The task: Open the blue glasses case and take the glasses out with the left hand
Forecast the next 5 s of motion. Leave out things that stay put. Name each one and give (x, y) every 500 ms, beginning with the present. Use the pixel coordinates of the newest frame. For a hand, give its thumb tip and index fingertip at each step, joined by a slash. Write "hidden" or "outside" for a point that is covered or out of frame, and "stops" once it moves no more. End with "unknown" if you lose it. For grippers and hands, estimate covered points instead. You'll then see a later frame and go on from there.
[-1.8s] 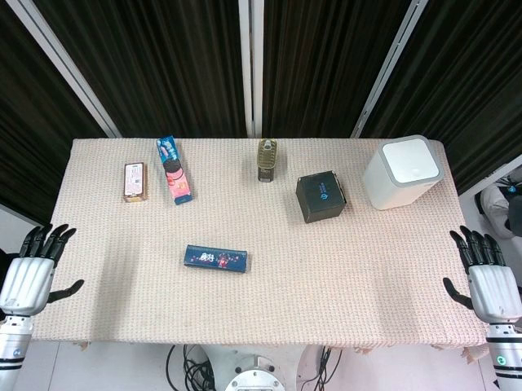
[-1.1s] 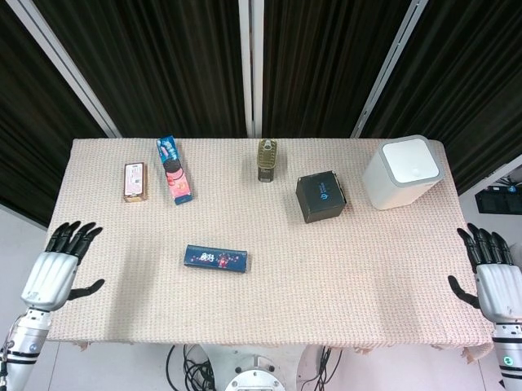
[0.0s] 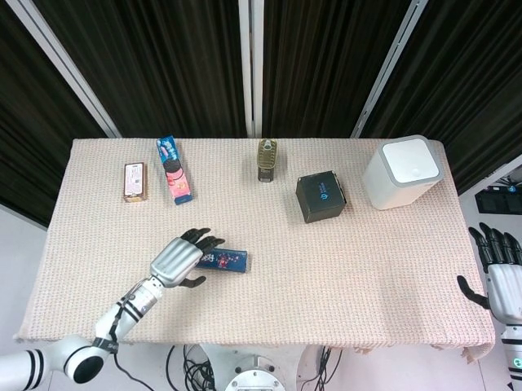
blue glasses case: (215, 258) (215, 258) (215, 258) (215, 258) (216, 259) (217, 260) (216, 258) (214, 254) (215, 249) (215, 244) (215, 244)
left robot hand: (205, 278)/(224, 240) (207, 272)/(225, 238) (209, 270)/(226, 237) (209, 268)/(227, 237) (209, 268)/(226, 237) (212, 268)/(226, 238) (211, 265)/(223, 237) (208, 256)/(219, 230) (205, 244)/(216, 218) (198, 245)/(210, 217) (182, 275)/(197, 248)

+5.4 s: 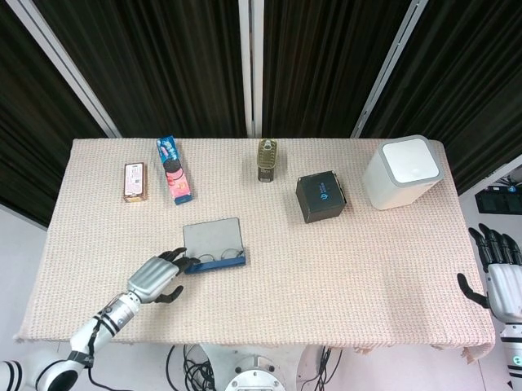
blue glasses case: (214, 245) (206, 257) (207, 263) (207, 263) (206, 263) (199, 264) (193, 266) (185, 271) (182, 275) (179, 286) (180, 295)
wire-frame glasses: (218, 258) (216, 265) (217, 267) hidden hidden (210, 268) (204, 266) (195, 263) (188, 263) (182, 272) (177, 280)
left robot hand: (182, 287)/(200, 261) (188, 304)/(207, 277) (209, 289)/(233, 257) (239, 279)/(264, 255) (237, 275)/(260, 252) (228, 270)/(249, 246) (214, 263)/(233, 236) (197, 255)/(213, 229) (181, 253)/(196, 227) (172, 264)/(185, 235) (166, 276)/(176, 246)
right robot hand: (459, 274)/(469, 228) (458, 275)/(468, 229) (456, 274)/(465, 229) (458, 274)/(468, 229) (458, 274)/(468, 229) (457, 274)/(467, 229) (455, 274)/(464, 229) (452, 274)/(461, 229) (450, 274)/(458, 228) (447, 274)/(454, 229) (445, 275)/(451, 230)

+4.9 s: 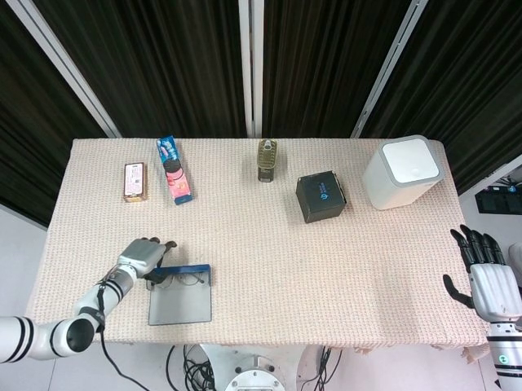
blue glasses case: (179, 295) (180, 296) (180, 296) (180, 296) (180, 296) (180, 296) (180, 296) (181, 298) (185, 296) (188, 278) (187, 269)
wire-frame glasses: (177, 279) (176, 282) (176, 282) (176, 282) (176, 282) (176, 282) (176, 282) (176, 283) (179, 283) (179, 269) (180, 264)
left robot hand: (166, 275)/(176, 246) (168, 277)/(176, 246) (173, 278)/(177, 249) (178, 279)/(184, 251) (182, 277)/(189, 248) (184, 277)/(191, 249) (185, 276)/(193, 250) (185, 276)/(193, 250) (186, 274)/(193, 248) (183, 260)/(192, 232) (181, 254)/(195, 225)

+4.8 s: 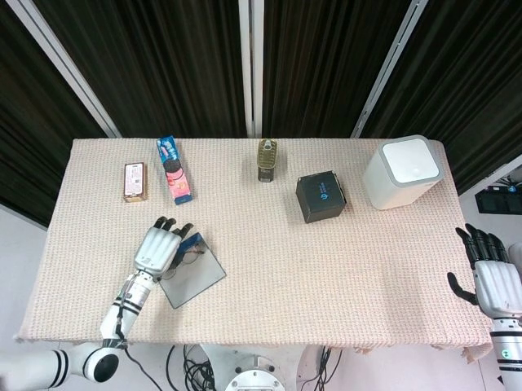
blue glasses case: (187, 270) (187, 267) (189, 266) (189, 265) (186, 261) (183, 257) stops
wire-frame glasses: (179, 264) (181, 263) (191, 274) (194, 276) (192, 272) (189, 269) (189, 269) (189, 269) (189, 269) (192, 270) (191, 273)
left robot hand: (182, 253)/(193, 225) (179, 254)/(199, 226) (184, 258)/(204, 225) (184, 258)/(205, 225) (181, 251)/(198, 213) (182, 252)/(190, 211) (188, 261)/(189, 221) (192, 279)/(196, 241) (195, 280)/(199, 243) (198, 281)/(202, 248) (199, 280)/(204, 254)
right robot hand: (449, 273)/(457, 228) (451, 274)/(458, 229) (451, 274)/(458, 229) (451, 274)/(458, 229) (451, 274)/(458, 229) (451, 273)/(458, 229) (453, 272)/(462, 227) (460, 270)/(471, 226) (458, 271)/(469, 226) stops

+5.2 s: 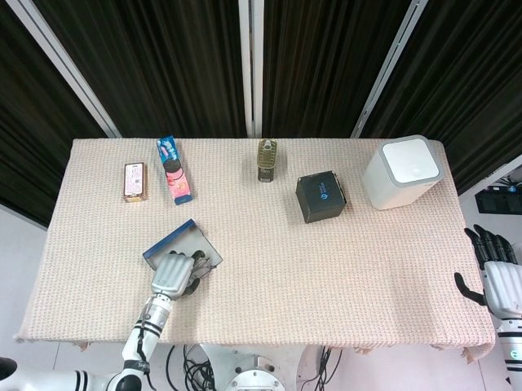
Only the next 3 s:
wire-frame glasses: (190, 275) (195, 277) (209, 278) (241, 281) (259, 285) (263, 288) (263, 288)
left robot hand: (199, 279)/(204, 257) (203, 280)/(209, 259) (216, 280)/(221, 261) (248, 285)/(255, 267) (264, 289)/(274, 266) (265, 292)/(281, 257) (205, 251)/(214, 211)
right robot hand: (456, 273)/(465, 228) (456, 273)/(465, 228) (456, 272)/(465, 227) (460, 272)/(470, 228) (465, 272)/(477, 228) stops

